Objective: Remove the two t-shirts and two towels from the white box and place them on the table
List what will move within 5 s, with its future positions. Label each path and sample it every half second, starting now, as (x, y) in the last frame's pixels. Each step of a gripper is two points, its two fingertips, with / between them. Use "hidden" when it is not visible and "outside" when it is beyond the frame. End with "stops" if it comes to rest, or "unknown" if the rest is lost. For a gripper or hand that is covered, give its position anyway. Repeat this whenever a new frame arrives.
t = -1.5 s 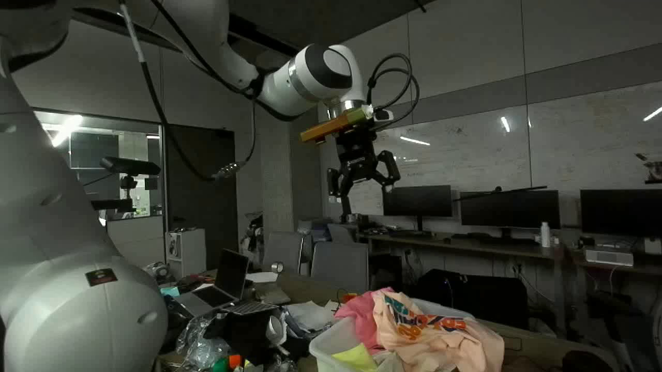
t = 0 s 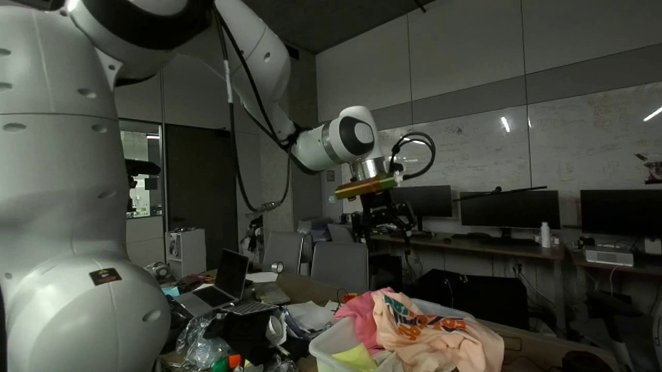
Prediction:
peach printed t-shirt: (437, 337) (437, 339) (438, 341) (439, 345) (442, 347) (441, 346) (439, 345) (439, 331) (426, 283) (380, 237) (328, 221)
pink t-shirt: (367, 317) (366, 318) (366, 319) (365, 320) (366, 319) (366, 318) (368, 317) (376, 317) (394, 317) (366, 278) (315, 268)
gripper: (408, 246)/(374, 251) (411, 282)/(376, 284) (410, 314)/(374, 310) (414, 343)/(378, 332) (415, 361)/(379, 344) (408, 360)/(384, 349) (405, 355)/(400, 353) (419, 307)/(415, 306) (413, 223)/(409, 223) (376, 169)/(373, 169) (323, 175)/(320, 175)

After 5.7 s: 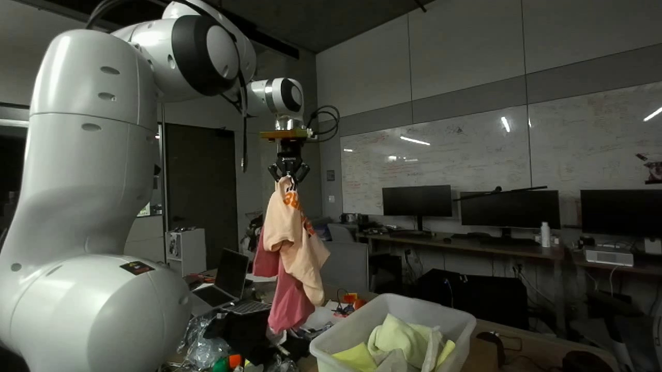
peach printed t-shirt: (295, 236) (293, 281) (291, 326) (290, 369) stops
gripper: (292, 196)/(289, 196) (291, 199)/(286, 200) (313, 198)/(292, 206) (361, 214)/(332, 223) (393, 254)/(358, 255) (385, 294)/(352, 287) (389, 326)/(356, 316) (403, 341)/(369, 330) (399, 361)/(364, 347) outside/(359, 363) outside/(358, 371)

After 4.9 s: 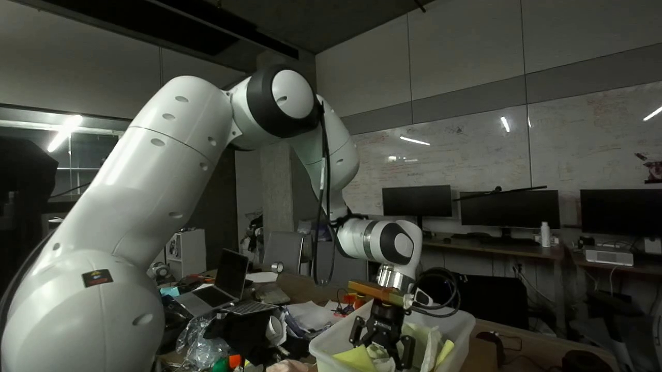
white and bright yellow towel: (387, 361) (387, 360) (389, 352) (396, 312) (386, 251) (364, 207) (333, 195) (309, 240) (297, 369) stops
pale yellow towel: (401, 347) (401, 347) (405, 343) (412, 329) (405, 317) (403, 325) (402, 332) stops
gripper: outside/(357, 370) outside (383, 361)/(378, 358) (391, 273)/(386, 273) (379, 211)/(376, 211) (356, 168)/(353, 168) (322, 162)/(320, 163) (308, 182)/(303, 183) (320, 181)/(304, 188) (361, 189)/(337, 198) (398, 221)/(368, 229)

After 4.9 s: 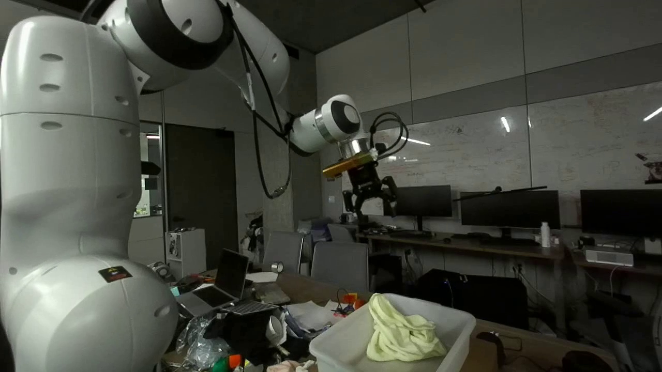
gripper: (394, 217)/(365, 224) (415, 254)/(382, 257) (426, 286)/(391, 284) (423, 292)/(389, 291) (422, 303)/(389, 303) (421, 319)/(389, 320) (418, 323)/(387, 325) (417, 327)/(387, 331) (419, 333)/(393, 337) (414, 337)/(405, 338) (418, 328)/(417, 328)

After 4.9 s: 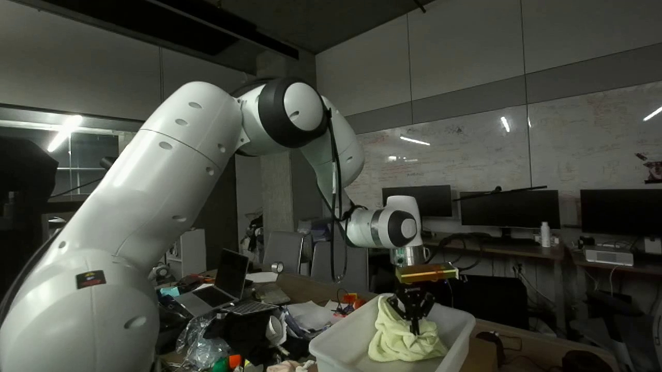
pale yellow towel: (404, 333) (407, 323) (412, 290) (412, 248) (382, 224) (345, 228) (310, 240) (285, 250) (294, 323) (293, 347) (293, 368)
gripper: (416, 333)/(414, 333) (424, 294)/(423, 295) (422, 231)/(421, 232) (407, 181)/(406, 181) (379, 162)/(378, 162) (342, 167)/(341, 167) (309, 180)/(308, 180) (289, 187)/(288, 187) (292, 189)/(282, 188) (317, 188)/(292, 189) (351, 198)/(319, 201)

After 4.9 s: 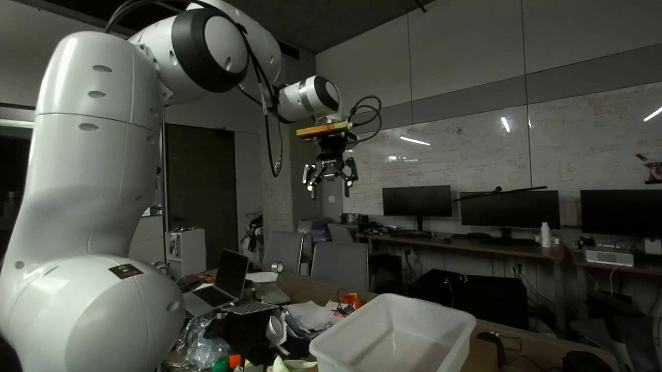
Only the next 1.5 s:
gripper: (348, 196)/(317, 200) (364, 206)/(330, 209) (380, 212)/(347, 215) (390, 214)/(358, 217)

